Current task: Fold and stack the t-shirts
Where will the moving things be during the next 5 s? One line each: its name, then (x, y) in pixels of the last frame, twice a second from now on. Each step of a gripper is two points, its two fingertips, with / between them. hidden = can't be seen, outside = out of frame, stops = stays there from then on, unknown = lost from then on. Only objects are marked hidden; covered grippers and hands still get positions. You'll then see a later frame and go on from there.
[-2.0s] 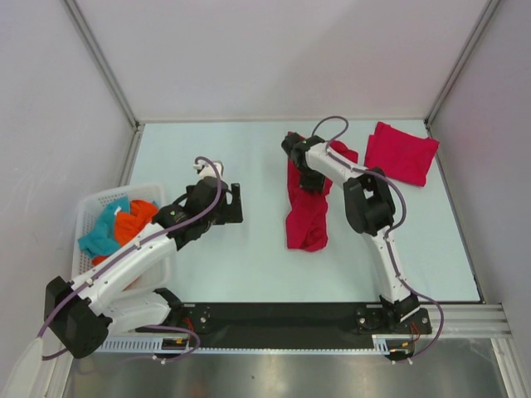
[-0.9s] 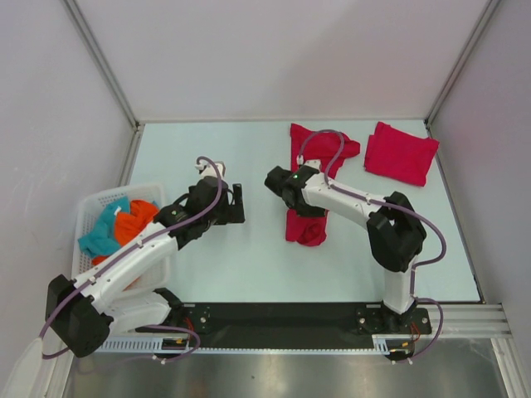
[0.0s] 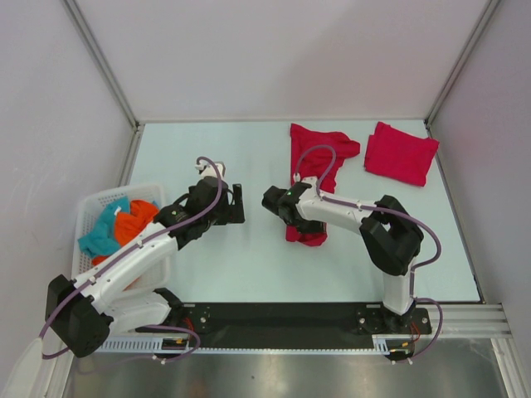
unfolded red t-shirt: (315, 177) (315, 182) (315, 184) (315, 184) (315, 184) (315, 184) (315, 185) (315, 189) (315, 193) stops
robot's right gripper: (317, 230)/(323, 229) (315, 236)/(315, 236) (312, 248)/(320, 247) (316, 237)/(320, 237) (311, 238)/(319, 237) (311, 240)/(318, 239) (317, 240)/(317, 240) (316, 255)/(316, 255) (317, 278)/(317, 278) (304, 268)/(313, 267) (307, 262)/(314, 260)

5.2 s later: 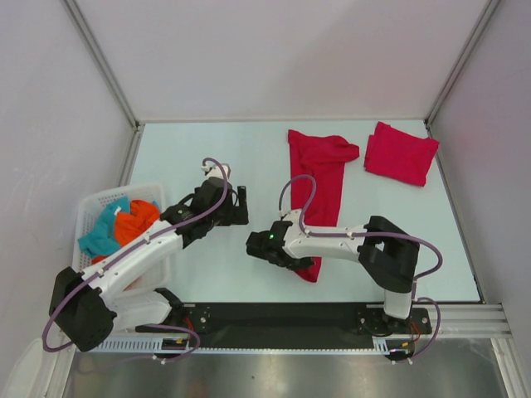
unfolded red t-shirt: (315, 195) (315, 197) (314, 201) (314, 203) (314, 203) (314, 203) (314, 203) (313, 205) (311, 208) stops
robot's left gripper: (218, 213)/(246, 212) (218, 213)/(246, 213) (218, 213)/(246, 213) (219, 215)/(247, 215) (213, 217)/(241, 215) (201, 216)/(229, 211) (196, 215)/(225, 210) (196, 216)/(225, 211) (201, 219)/(229, 214) (202, 218)/(229, 213) (213, 227)/(240, 224)
robot's right gripper: (310, 262)/(310, 262) (314, 270)/(314, 270) (309, 274)/(311, 274) (294, 243)/(301, 243) (291, 245)/(297, 244) (279, 257)/(287, 255) (273, 263)/(281, 260) (289, 269)/(289, 269) (279, 276)/(279, 276) (269, 280)/(280, 278) (294, 256)/(304, 256)

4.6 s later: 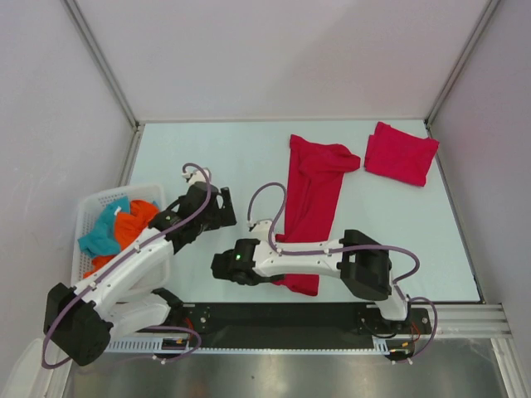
robot's left gripper: (205, 219)/(232, 214) (225, 228)/(251, 226) (252, 245)/(277, 249) (268, 242)/(291, 248) (268, 227)/(291, 235) (270, 225)/(289, 231) (274, 230)/(277, 230) (265, 230)/(277, 233) (268, 232)/(277, 235) (268, 233)/(283, 238) (277, 236)/(283, 238)
robot's right gripper: (274, 270)/(284, 269) (299, 244)/(309, 245) (319, 233)/(330, 236) (325, 234)/(336, 236) (330, 231)/(341, 234) (331, 231)/(341, 234) (339, 234)/(349, 237) (341, 235)/(352, 238) (342, 236)/(352, 239) stops

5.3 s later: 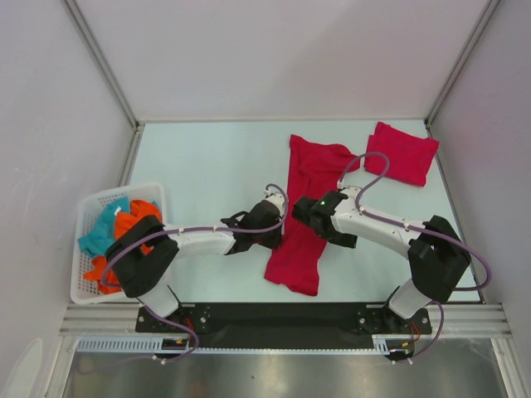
robot's left gripper: (280, 239)/(281, 239) (274, 241)/(274, 241) (260, 261)/(260, 261) (260, 291)/(260, 291) (239, 280)/(265, 290) (238, 274)/(266, 283) (234, 277)/(261, 284) (232, 276)/(260, 281) (236, 272)/(263, 277) (232, 268)/(260, 273) (239, 270)/(267, 274)
robot's right gripper: (346, 239)/(356, 241) (346, 240)/(356, 243) (342, 243)/(352, 245) (338, 243)/(348, 245) (333, 247)/(344, 250) (313, 269)/(327, 270) (312, 285)/(327, 287) (317, 291)/(330, 293) (316, 288)/(327, 290) (310, 284)/(323, 286) (311, 285)/(323, 287)

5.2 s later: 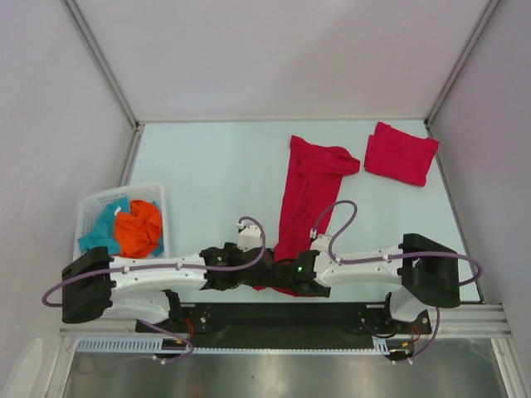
robot's left gripper: (241, 269)/(269, 274) (249, 270)/(274, 274) (252, 273)/(274, 277) (255, 276)/(278, 279) (260, 277)/(282, 280) (248, 283)/(269, 286) (244, 284)/(266, 287) (252, 275)/(274, 278) (255, 277)/(277, 281) (262, 277)/(280, 280) (263, 280)/(271, 282)

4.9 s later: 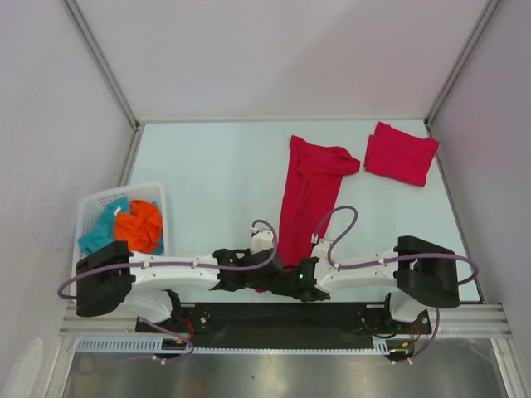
robot's left gripper: (262, 279)/(274, 281) (263, 283)/(263, 283) (260, 282)/(260, 282) (261, 273)/(261, 273) (257, 268)/(257, 268) (246, 270)/(267, 275) (242, 270)/(271, 277) (258, 277)/(272, 281) (266, 280)/(266, 280) (260, 264)/(260, 264) (248, 264)/(248, 264)
robot's right gripper: (317, 288)/(320, 289) (317, 289)/(317, 289) (317, 290)/(317, 290) (310, 283)/(310, 283) (312, 279)/(312, 279) (314, 279)/(314, 279) (314, 279)/(314, 279) (315, 279)/(315, 279) (317, 280)/(317, 280) (300, 279)/(300, 279) (299, 276)/(299, 276)

